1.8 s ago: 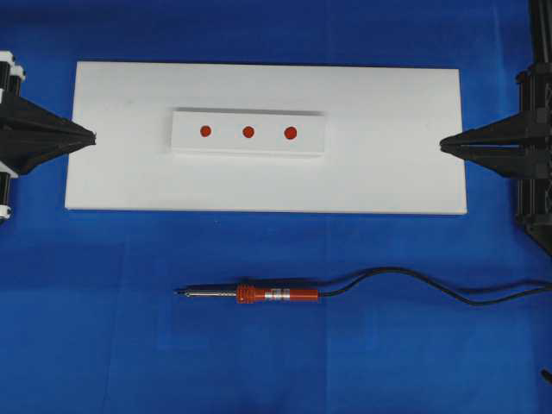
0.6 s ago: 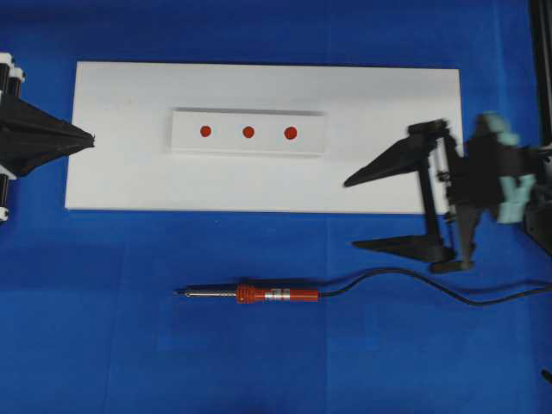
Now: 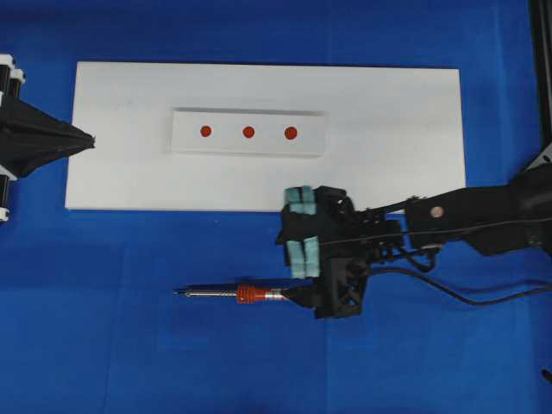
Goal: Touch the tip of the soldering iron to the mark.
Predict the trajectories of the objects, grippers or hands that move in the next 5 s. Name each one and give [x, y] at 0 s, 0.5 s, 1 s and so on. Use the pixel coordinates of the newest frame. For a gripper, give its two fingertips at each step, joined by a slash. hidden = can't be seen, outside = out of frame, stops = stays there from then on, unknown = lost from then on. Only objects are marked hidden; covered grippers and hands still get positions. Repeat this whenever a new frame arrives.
red-handled soldering iron: [248, 294] [248, 294] [248, 289] [252, 290] [261, 285] [263, 273] [265, 203] [272, 115] [285, 110] [301, 112] [310, 117]
robot's right gripper: [284, 298]/[284, 244] [268, 316]/[271, 265] [267, 303]/[268, 290] [268, 301]/[269, 294] [284, 295]/[284, 287] [291, 284]/[291, 276] [289, 200]/[290, 192] [294, 123]/[295, 115] [297, 108]/[298, 100] [329, 119]/[330, 111] [335, 122]/[335, 114]

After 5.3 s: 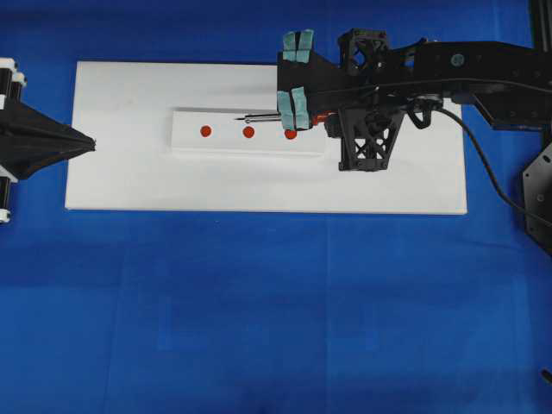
red-handled soldering iron: [310, 117] [296, 120] [281, 128] [278, 129] [278, 127] [277, 130] [277, 130] [281, 125] [289, 113] [298, 100] [313, 98]
robot's right gripper: [334, 122]/[335, 114] [316, 123]/[317, 115] [298, 132]/[299, 125] [294, 133]/[295, 126] [294, 128]/[295, 121] [294, 132]/[294, 125] [294, 132]/[294, 125] [294, 132]/[294, 125] [293, 132]/[293, 125] [308, 107]/[309, 99] [317, 102]/[318, 94]

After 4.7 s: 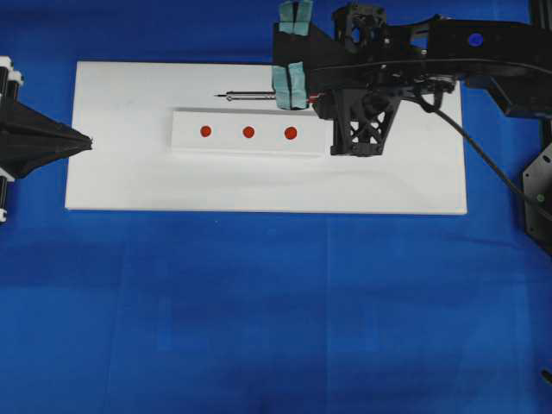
red-handled soldering iron: [301, 96] [320, 100] [340, 104] [342, 110] [332, 119] [323, 128] stops
robot's right gripper: [316, 102]/[317, 94] [318, 103]/[319, 95] [361, 111]/[362, 103] [363, 114]/[364, 106] [338, 129]/[339, 122] [333, 136]/[334, 129] stops

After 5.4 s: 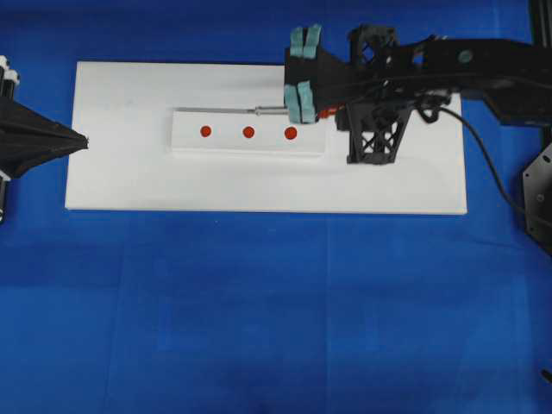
red-handled soldering iron: [325, 110] [330, 89] [362, 97] [382, 105] [376, 120] [367, 131] stops
robot's right gripper: [338, 116]/[339, 109] [345, 94]/[347, 86] [377, 102]/[378, 94] [403, 107]/[405, 99] [389, 127]/[390, 120] [378, 141]/[379, 134] stops

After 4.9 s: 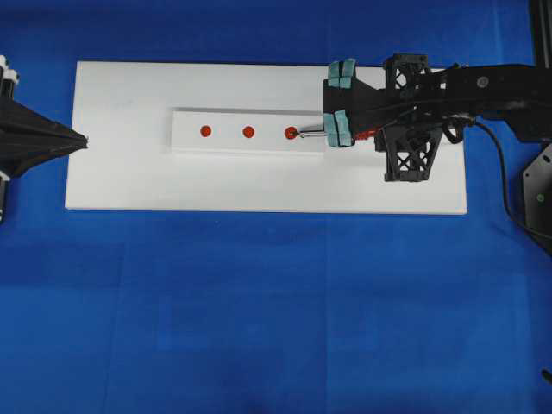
red-handled soldering iron: [362, 133] [369, 125] [371, 119] [374, 112] [377, 138] [382, 207] [373, 262] [312, 265] [252, 268] [238, 274] [239, 288]
robot's left gripper: [83, 137]/[82, 142] [83, 137]/[82, 142] [83, 137]/[82, 142] [83, 137]/[82, 142] [83, 137]/[82, 142] [81, 135]/[80, 140] [81, 135]/[80, 140] [81, 135]/[80, 140] [76, 134]/[75, 139] [69, 135]/[68, 141] [69, 135]/[68, 140]
robot's right gripper: [378, 138]/[379, 131] [385, 130]/[386, 123] [397, 104]/[398, 96] [398, 103]/[399, 95] [394, 136]/[396, 128] [401, 222]/[402, 213] [406, 267]/[407, 259] [347, 280]/[348, 271] [262, 277]/[263, 268] [254, 280]/[255, 272] [251, 292]/[252, 285]

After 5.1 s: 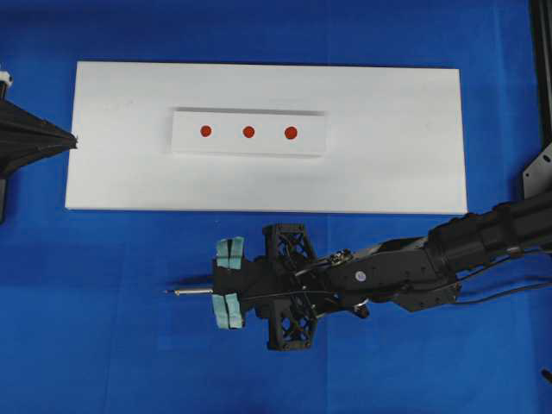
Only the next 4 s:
red-handled soldering iron: [239, 292] [240, 296] [240, 301] stops
robot's right gripper: [252, 297]/[253, 289] [254, 304]/[255, 297] [254, 321]/[259, 280] [258, 324]/[265, 269] [276, 307]/[285, 244] [270, 255]/[279, 193] [259, 169]/[275, 110] [307, 157]/[324, 94] [416, 146]/[430, 78]

